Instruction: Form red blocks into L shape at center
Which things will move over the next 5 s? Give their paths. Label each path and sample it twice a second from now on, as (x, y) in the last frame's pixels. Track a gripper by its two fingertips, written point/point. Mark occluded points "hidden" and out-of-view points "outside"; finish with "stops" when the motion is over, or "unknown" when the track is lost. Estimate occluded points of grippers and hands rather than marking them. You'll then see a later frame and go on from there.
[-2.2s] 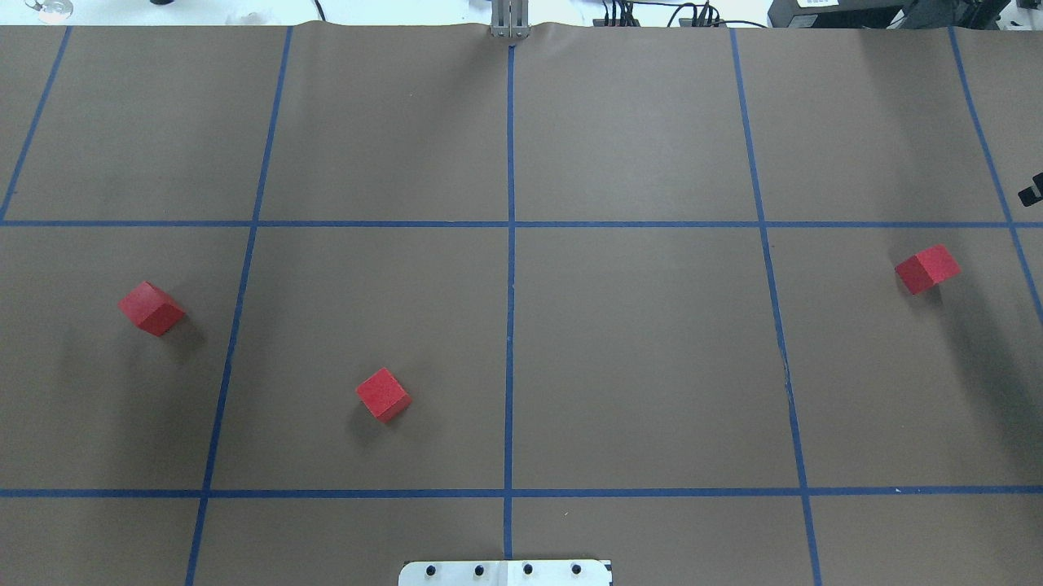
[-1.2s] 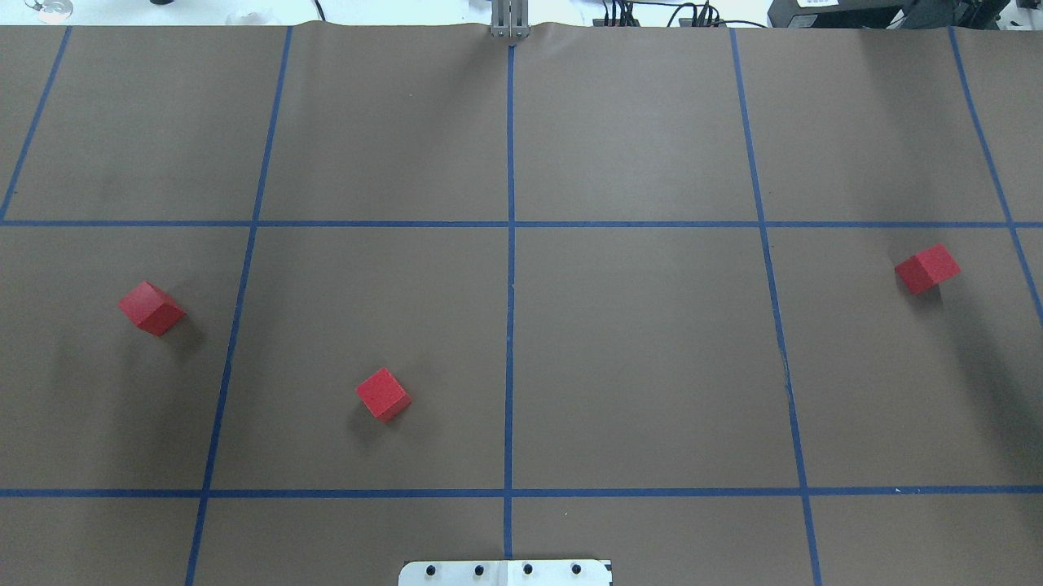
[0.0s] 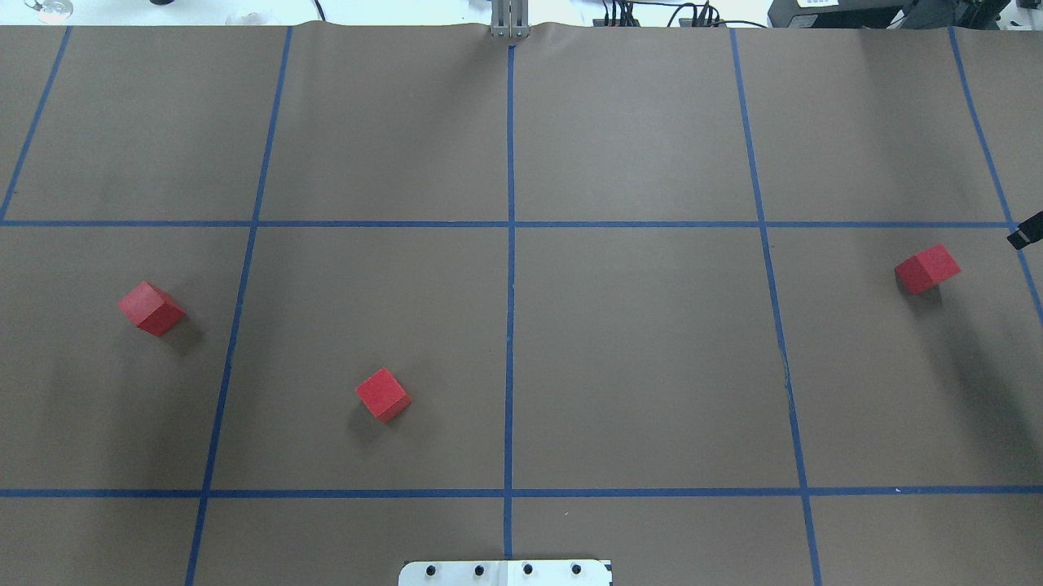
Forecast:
red cube block: (927, 269) (927, 269) (927, 269) (927, 269) (927, 269) (914, 244) (781, 227) (682, 233) (610, 248) (537, 262) (514, 273)
robot's right gripper: (1020, 241)/outside (970, 265)/(1013, 237) (929, 268)/(974, 246) (922, 274)/(968, 254) (914, 282)/(956, 264) (908, 256)/(935, 246) (775, 223)/(806, 221) (590, 249)/(624, 254) (517, 253)/(551, 260) (503, 267)/(536, 273) (499, 281)/(532, 285)

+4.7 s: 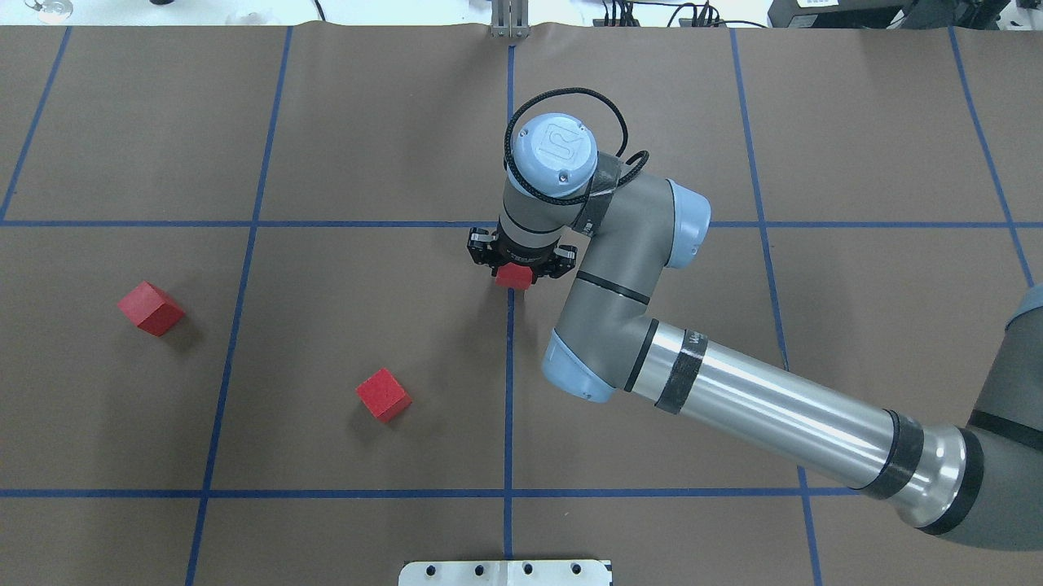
robot's left gripper: outside outside outside outside outside outside outside (62, 273)/(133, 245) (239, 399)/(302, 357) (319, 431)/(376, 385) (355, 428)/(409, 384)
robot's right gripper: (501, 272)/(534, 278) (499, 283)/(532, 286) (500, 289)/(533, 291) (500, 289)/(534, 292) (496, 289)/(541, 293) (496, 278)/(555, 284) (612, 254)/(674, 263) (757, 222)/(818, 224) (803, 216)/(864, 214) (810, 221)/(869, 218) (811, 223)/(870, 221)

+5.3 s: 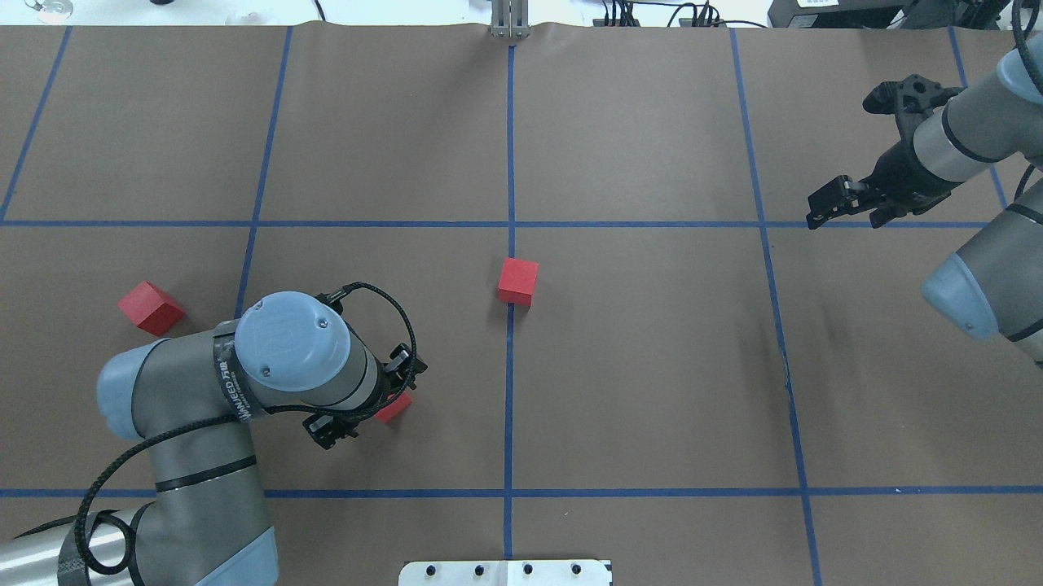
red cube block: (383, 394) (385, 395) (406, 377) (435, 357) (463, 347) (491, 336) (503, 326) (509, 314) (512, 308) stops
robot's left gripper: (357, 427)/(410, 385) (359, 427)/(410, 386) (380, 400)/(410, 376) (429, 361)/(465, 348) (467, 349)/(503, 355) (482, 335)/(516, 345) (490, 324)/(523, 332) (497, 316)/(530, 322) stops

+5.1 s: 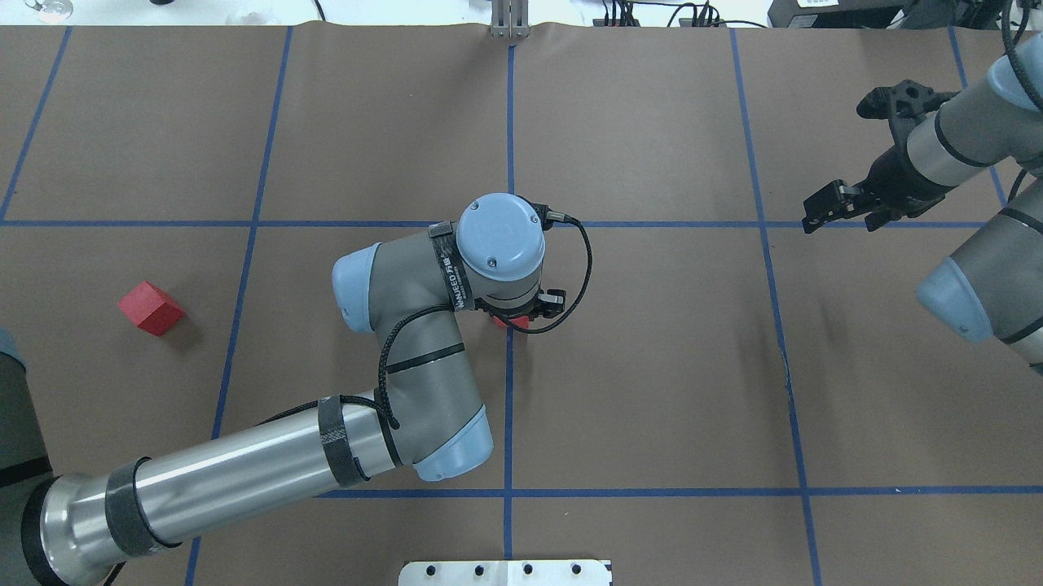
robot's left gripper: (497, 311)/(531, 315) (496, 310)/(530, 315) (497, 309)/(530, 314) (497, 309)/(530, 314) (497, 310)/(531, 315) (493, 303)/(551, 310) (466, 274)/(529, 279) (285, 246)/(349, 248) (113, 268)/(180, 252) (103, 281)/(160, 244) (110, 297)/(164, 258)

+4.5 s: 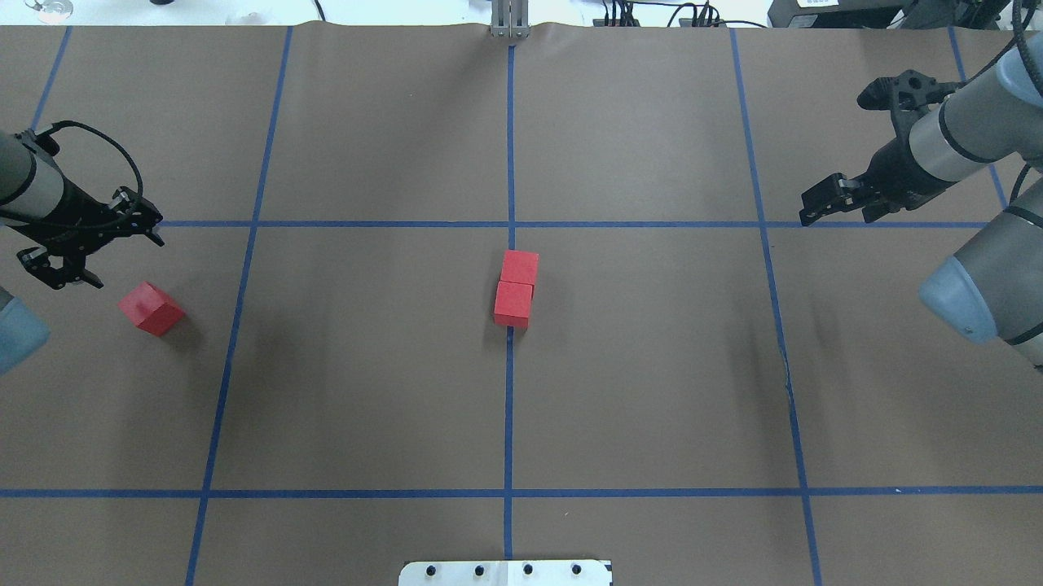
red cube block: (152, 308) (152, 308) (152, 308) (152, 308) (153, 308) (224, 252) (332, 222) (402, 241) (472, 261) (486, 265) (485, 264)
robot's left gripper: (103, 282)/(160, 245) (111, 298)/(165, 258) (116, 314)/(170, 274) (110, 327)/(162, 290) (130, 327)/(172, 296) (214, 262)/(244, 239) (315, 235)/(338, 207) (446, 249)/(458, 219) (481, 278)/(490, 248) stops

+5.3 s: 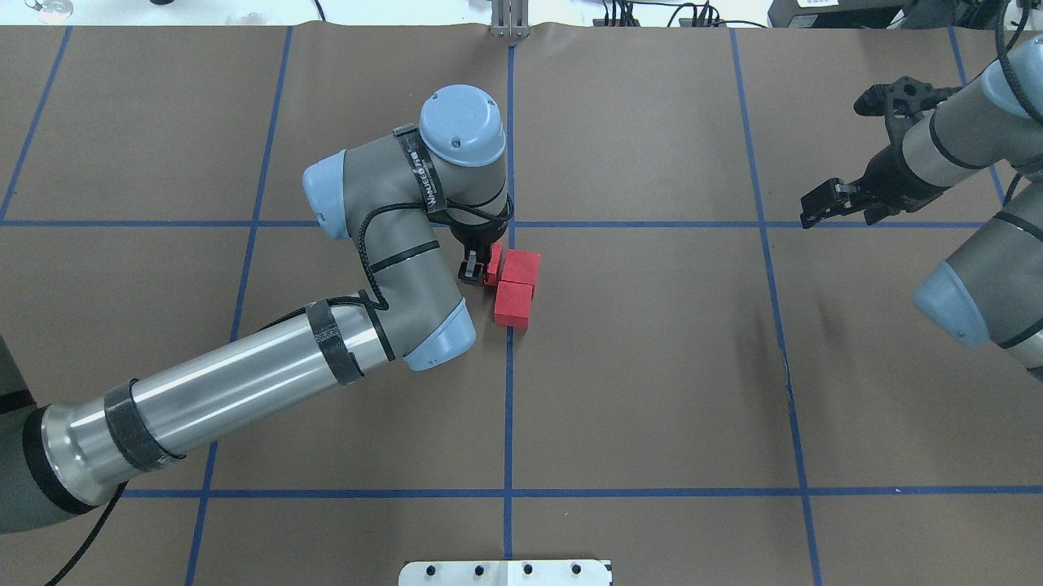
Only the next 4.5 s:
robot's left gripper: (483, 278)/(490, 248) (488, 281)/(496, 251) (487, 287)/(498, 245) (486, 288)/(501, 236) (474, 283)/(490, 230) (445, 297)/(461, 244) (435, 308)/(451, 256) (438, 314)/(454, 262) (443, 320)/(460, 268) (448, 319)/(465, 267)

